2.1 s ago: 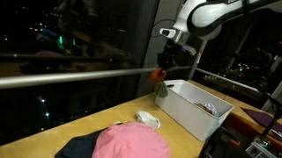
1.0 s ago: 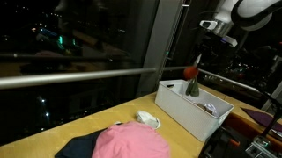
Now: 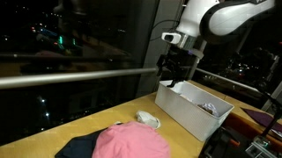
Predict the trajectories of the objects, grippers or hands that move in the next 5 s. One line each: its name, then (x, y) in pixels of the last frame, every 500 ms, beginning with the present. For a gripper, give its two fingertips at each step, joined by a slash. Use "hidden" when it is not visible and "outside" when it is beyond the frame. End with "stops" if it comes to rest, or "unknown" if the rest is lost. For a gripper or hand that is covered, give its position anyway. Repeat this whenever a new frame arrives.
small white sock: (148, 119) (149, 120) (149, 120) (150, 120) (152, 116) (163, 101) (186, 85) (200, 82) (194, 91) (189, 98) (189, 98)
gripper: (159, 76)/(171, 86) (146, 94)/(156, 104) (137, 110)/(147, 121) (140, 117)/(150, 128) (142, 116)/(146, 122) (156, 100)/(157, 101) (182, 77)/(182, 78) (199, 75)/(202, 79) (194, 67)/(201, 78) (171, 70)/(181, 83) (141, 90)/(152, 106)

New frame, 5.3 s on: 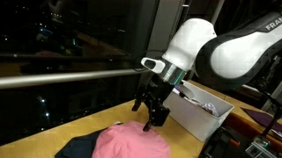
pink cloth: (131, 143) (132, 139) (133, 136) (142, 125) (157, 114) (175, 94) (192, 66) (221, 48) (236, 45) (225, 50) (214, 67)
dark navy cloth: (99, 148) (107, 143) (114, 138) (130, 130) (145, 123) (160, 112) (175, 91) (200, 75) (215, 76) (205, 79) (200, 89)
off-white towel: (121, 145) (123, 144) (124, 144) (135, 135) (146, 127) (152, 125) (154, 124) stops
gripper: (134, 110)/(145, 129) (127, 136)/(136, 156) (127, 134)/(131, 152) (135, 123)/(136, 130) (155, 116)/(155, 117) (169, 96)/(169, 96) (185, 63)/(185, 63) (217, 44)/(217, 44) (233, 42)/(233, 42) (219, 45)/(219, 45) (214, 56)/(215, 57)

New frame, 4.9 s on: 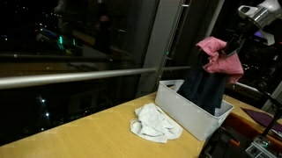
pink cloth: (221, 60) (194, 88) (185, 98) (186, 99) (186, 99) (186, 99) (184, 99) stops
dark navy cloth: (203, 86) (193, 98) (189, 102) stops
gripper: (215, 55)/(215, 55) (208, 51)/(212, 56) (199, 47)/(208, 58) (178, 62)/(186, 75) (158, 95)/(166, 108) (151, 106)/(157, 117) (146, 104)/(152, 115) (145, 103)/(151, 114) (144, 110)/(151, 121) (145, 114)/(150, 123) (149, 111)/(150, 113)

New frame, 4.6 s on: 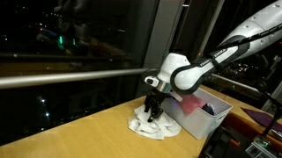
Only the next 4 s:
pink cloth: (183, 98) (183, 98) (186, 98) (193, 97) (195, 98) (197, 99) stops
dark navy cloth: (188, 101) (188, 101) (189, 101) (194, 101) (195, 99) (195, 98) (195, 98) stops
off-white towel: (153, 123) (156, 119) (163, 100) (179, 75) (195, 77) (210, 78) (208, 81) (205, 94) (205, 94)
gripper: (145, 114)/(149, 122) (151, 109)/(152, 110) (164, 79)/(165, 80) (192, 53)/(193, 54) (222, 50)/(222, 51) (220, 62)/(221, 63) (211, 67)/(212, 69) (191, 75)/(194, 81) (188, 78)/(192, 86)

